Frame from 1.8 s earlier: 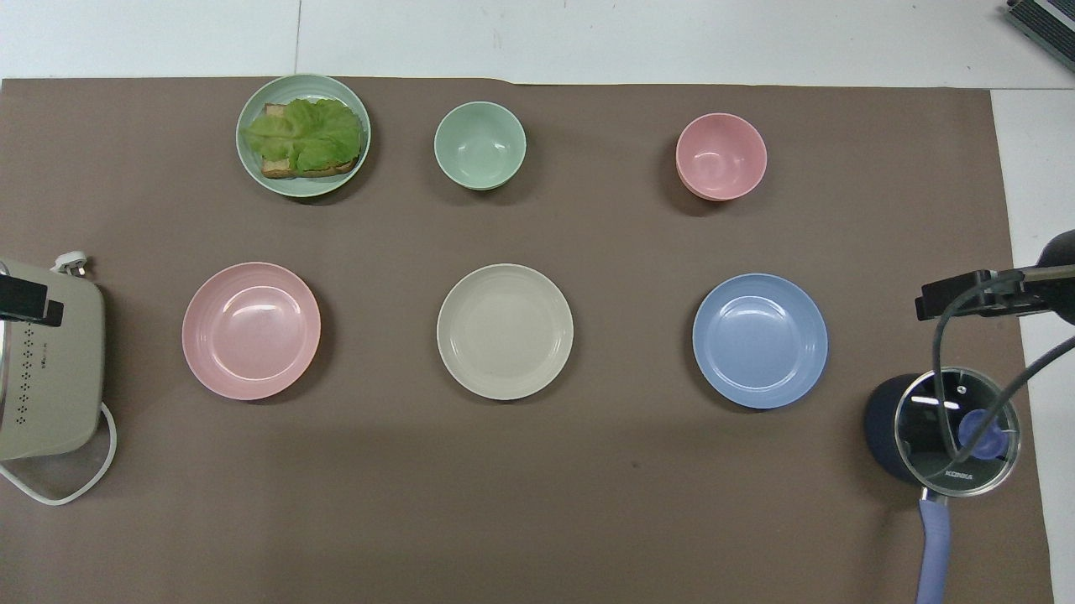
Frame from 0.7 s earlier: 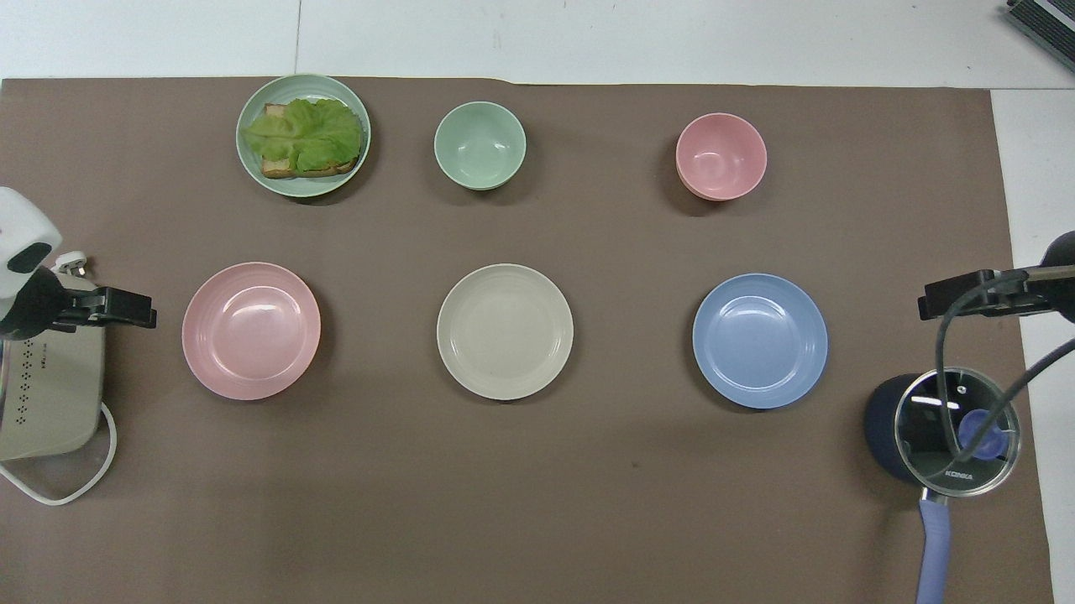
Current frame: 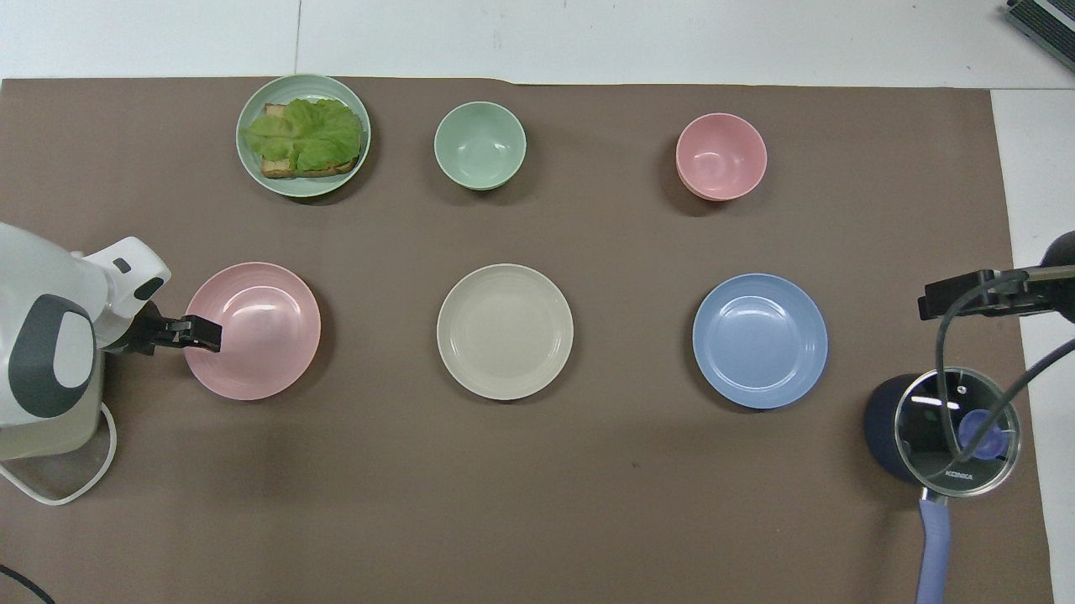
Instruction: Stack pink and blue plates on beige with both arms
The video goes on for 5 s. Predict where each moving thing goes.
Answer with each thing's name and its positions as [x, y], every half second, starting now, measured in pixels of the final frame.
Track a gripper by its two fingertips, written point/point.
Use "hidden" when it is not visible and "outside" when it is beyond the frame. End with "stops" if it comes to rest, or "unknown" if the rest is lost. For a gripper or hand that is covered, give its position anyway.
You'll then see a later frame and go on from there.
pink plate: [252, 331] [252, 331] [257, 348] [265, 344] [320, 317] [423, 306] [495, 314] [510, 325] stops
robot's left gripper: [209, 339]/[146, 343] [213, 358]/[154, 362] [193, 362]/[184, 362] [183, 352]/[180, 353] [234, 329]/[231, 329] [348, 321]/[345, 322] [429, 338]/[426, 339] [443, 346]/[440, 347] [443, 351]/[439, 353] [456, 334]/[416, 352] [369, 282]/[307, 301]

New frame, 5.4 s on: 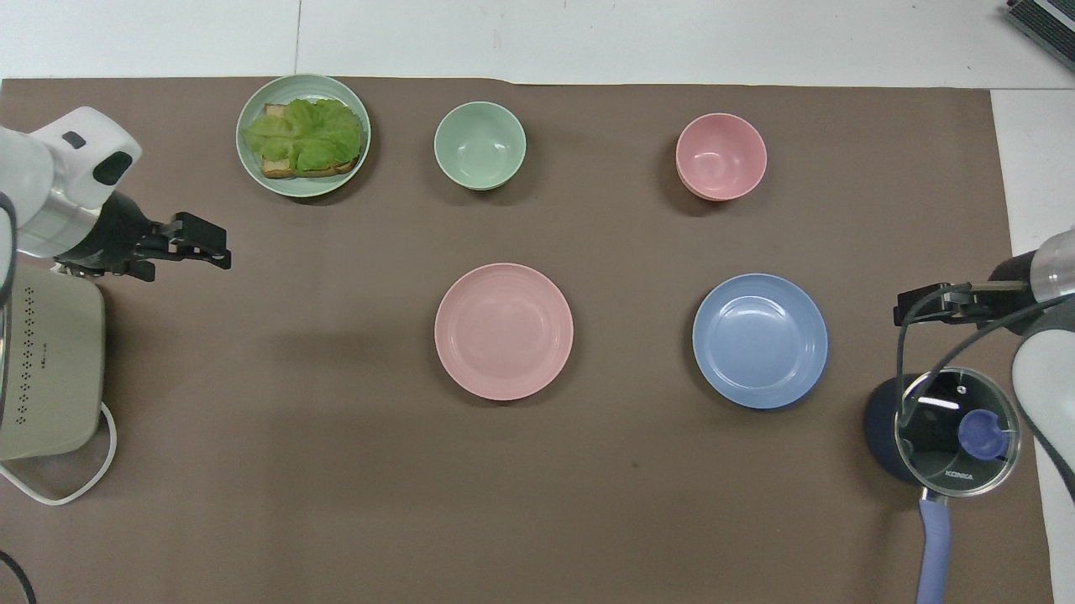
blue plate: [759, 341] [759, 341] [759, 341] [759, 341] [761, 343] [765, 328] [748, 304] [716, 282] [607, 279] [520, 299] [499, 314]
robot's left gripper: [228, 258]/[156, 270] [144, 262]/[61, 265] [83, 259]/outside [50, 285]/outside stops
robot's right gripper: [978, 319]/[900, 316] [901, 333]/[836, 333] [862, 339]/[804, 340] [841, 345]/[795, 346] [823, 343]/[812, 343] [833, 322]/[828, 322] [849, 299]/[846, 299] [796, 277]/[793, 277] [685, 280]/[682, 280] [598, 299]/[595, 299] [572, 312]/[569, 311]

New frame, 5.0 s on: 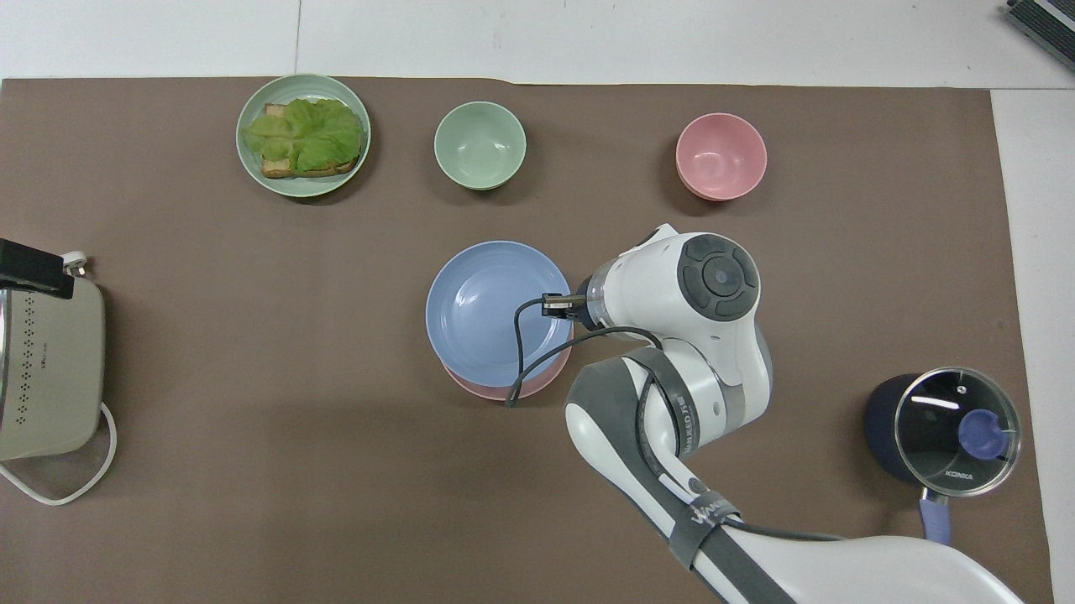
robot's right gripper: [572, 312]/[569, 311] [568, 320]/[565, 320] [575, 325]/[569, 325] [600, 316]/[556, 316] [690, 275]/[627, 272] [784, 258]/[712, 251] [874, 272]/[790, 264] [958, 290]/[863, 288] [1006, 295]/[910, 287] [1009, 301]/[912, 293] [1034, 303]/[938, 295]

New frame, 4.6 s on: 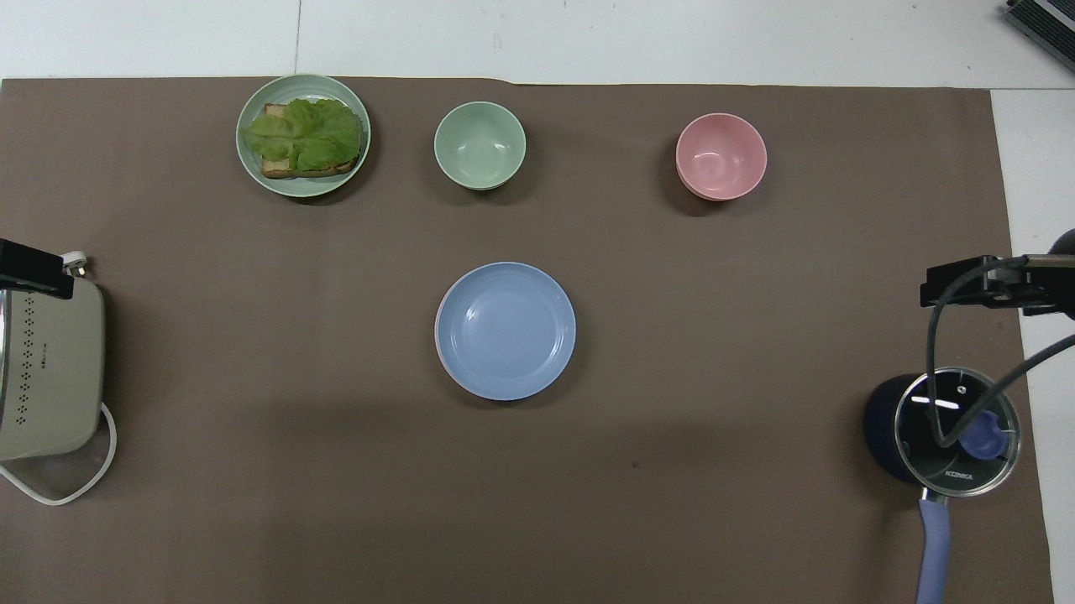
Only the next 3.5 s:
robot's right gripper: [1024, 303]/[927, 295] [1034, 303]/[937, 295] [1034, 304]/[937, 296] [1035, 305]/[938, 297] [1040, 305]/[944, 296] [1047, 305]/[951, 296] [1044, 306]/[949, 297] [1034, 316]/[941, 308]

